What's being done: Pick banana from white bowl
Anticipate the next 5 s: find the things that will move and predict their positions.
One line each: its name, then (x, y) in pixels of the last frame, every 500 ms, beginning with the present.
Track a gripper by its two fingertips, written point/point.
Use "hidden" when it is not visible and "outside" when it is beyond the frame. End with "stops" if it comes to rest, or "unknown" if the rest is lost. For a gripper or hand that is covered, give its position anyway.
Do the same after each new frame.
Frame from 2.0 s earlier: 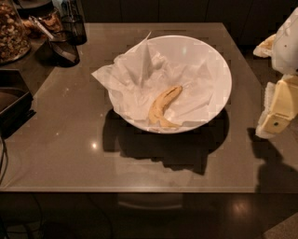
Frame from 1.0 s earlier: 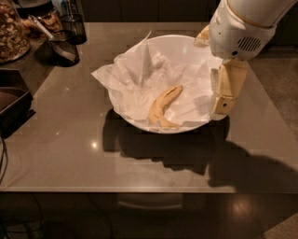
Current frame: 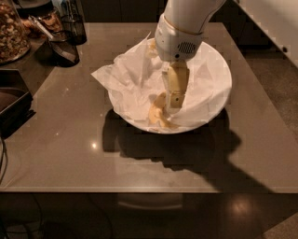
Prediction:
yellow banana: (162, 105) (162, 105) (162, 105) (162, 104) (163, 99) stops
robot gripper with yellow fingers: (172, 111)/(149, 54) (174, 110)/(151, 56) (175, 110)/(154, 57) (185, 109)/(155, 63) (197, 109)/(160, 66) (194, 104)/(158, 60) (184, 91)/(153, 41) (180, 90)/(151, 43) (176, 90)/(153, 49) (179, 91)/(152, 45) (173, 91)/(151, 51)

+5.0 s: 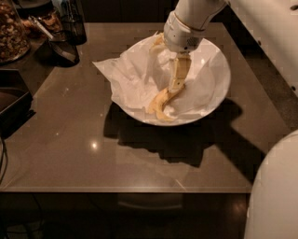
robot gripper with yellow fingers: (173, 91)/(151, 51) (169, 100)/(150, 58) (166, 115)/(147, 71) (165, 114)/(146, 73) (164, 112)/(146, 74) (163, 112)/(145, 75) (163, 113)/(145, 77) (171, 103)/(153, 67) (170, 106)/(152, 70) (169, 110)/(152, 78) (168, 113)/(152, 87)

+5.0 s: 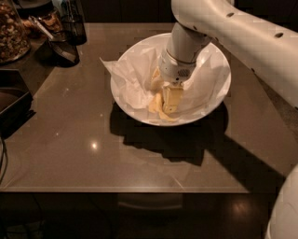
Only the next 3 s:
yellow banana: (164, 100) (162, 99) (162, 92) (166, 82) (178, 77) (187, 72) (191, 64)
crumpled white paper liner: (161, 84) (158, 81) (159, 79) stops
robot gripper with yellow fingers: (168, 113)/(152, 87) (165, 110)/(155, 92) (166, 99)/(159, 84) (172, 87)/(168, 71) (184, 80)/(181, 63) (191, 76)/(190, 54) (194, 69)/(195, 41)

